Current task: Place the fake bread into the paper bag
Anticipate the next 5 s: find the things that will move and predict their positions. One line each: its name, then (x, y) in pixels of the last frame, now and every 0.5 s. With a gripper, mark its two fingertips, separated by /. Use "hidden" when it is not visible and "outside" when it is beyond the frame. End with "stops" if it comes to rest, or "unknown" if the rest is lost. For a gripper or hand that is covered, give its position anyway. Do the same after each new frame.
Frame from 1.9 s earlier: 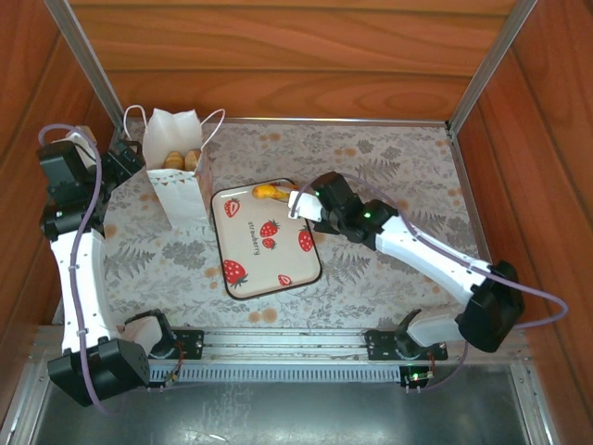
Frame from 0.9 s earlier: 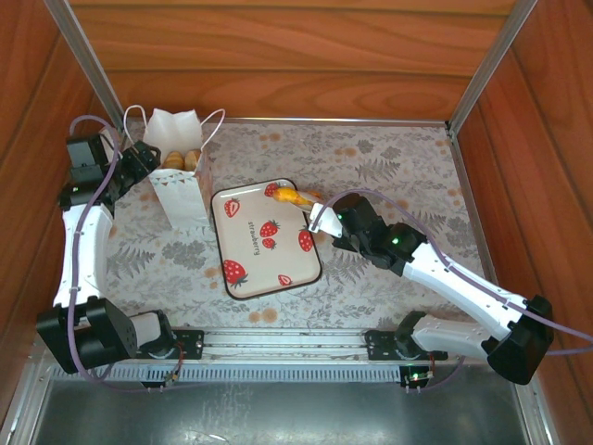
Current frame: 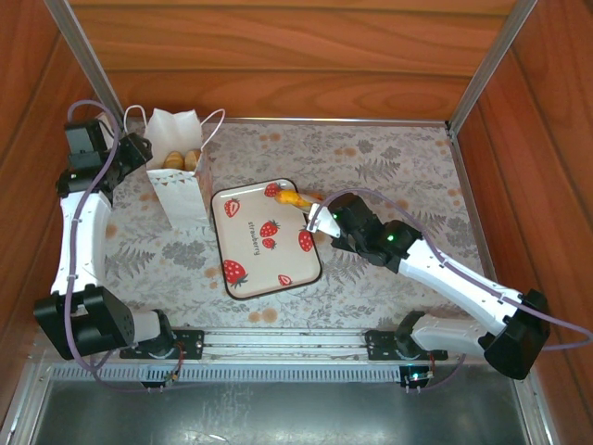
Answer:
yellow-orange bread piece: (296, 198) (295, 197) (292, 183) (282, 163) (248, 141) (210, 131) (184, 128) (180, 135) (175, 142) (176, 150) (175, 154)
metal tongs: (322, 210) (321, 210) (322, 198) (313, 180) (284, 155) (249, 140) (225, 133) (219, 137) (213, 142) (212, 147) (213, 148)
robot's left gripper: (133, 152)/(149, 142) (139, 149)/(142, 147) (140, 146)/(141, 146) (141, 146)/(142, 146) (145, 146)/(146, 146) (149, 145)/(149, 145) stops
robot's right gripper: (338, 222)/(341, 212) (337, 221)/(341, 211) (336, 211)/(340, 201) (332, 192)/(336, 182) (306, 166)/(310, 155) (276, 141)/(278, 130) (240, 139)/(240, 128) (233, 140)/(231, 129) (229, 144)/(227, 134) (230, 150)/(228, 139) (234, 151)/(230, 134)

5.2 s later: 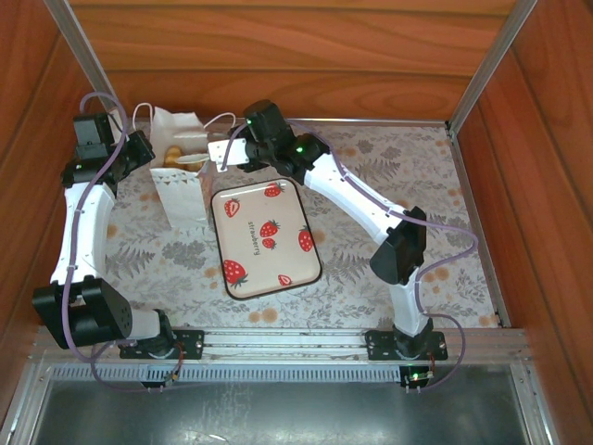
metal tongs: (213, 147) (219, 133) (267, 155) (292, 207) (298, 230) (298, 228) (299, 230) (301, 233) stops
robot's left gripper: (150, 144)/(150, 144) (148, 142)/(154, 139) (126, 142)/(149, 131) (115, 187)/(142, 174) (111, 227)/(135, 208) (110, 225)/(134, 205) (110, 220)/(134, 201) (108, 217)/(132, 198) (107, 214)/(130, 195) (111, 217)/(137, 197) (113, 219)/(141, 201)
robot's right gripper: (234, 152)/(231, 134) (243, 144)/(244, 126) (288, 172)/(296, 155) (305, 230)/(314, 217) (300, 249)/(309, 238) (308, 236)/(316, 225) (312, 245)/(320, 232) (313, 251)/(324, 233) (313, 248)/(327, 227) (334, 210)/(361, 193) (389, 208)/(422, 214)

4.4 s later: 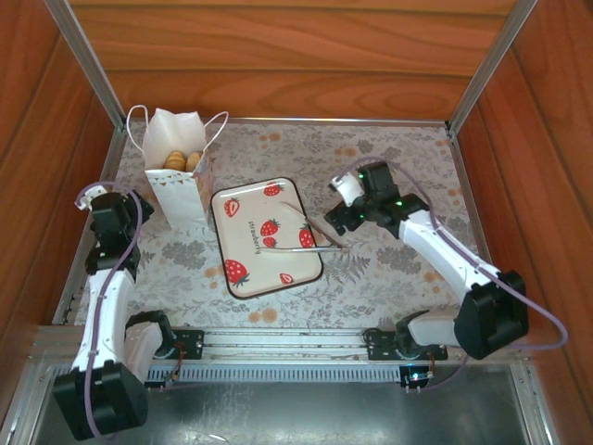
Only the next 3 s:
white paper bag: (180, 171) (182, 168) (185, 165) (187, 162) (187, 162) (194, 158) (196, 156)
ridged bread roll: (175, 164) (176, 162) (178, 160) (179, 158) (179, 157) (183, 153) (184, 151)
golden bread roll: (194, 164) (196, 162) (198, 160) (200, 158) (200, 155) (206, 153) (208, 151)
robot's left gripper: (110, 214)/(135, 194) (110, 218)/(139, 199) (122, 216)/(151, 201) (134, 202)/(164, 193) (142, 206)/(172, 199) (145, 197)/(177, 192) (147, 197)/(179, 193)
robot's right gripper: (326, 218)/(349, 198) (384, 207)/(417, 210) (389, 206)/(420, 212) (380, 199)/(410, 202) (377, 198)/(407, 199) stops

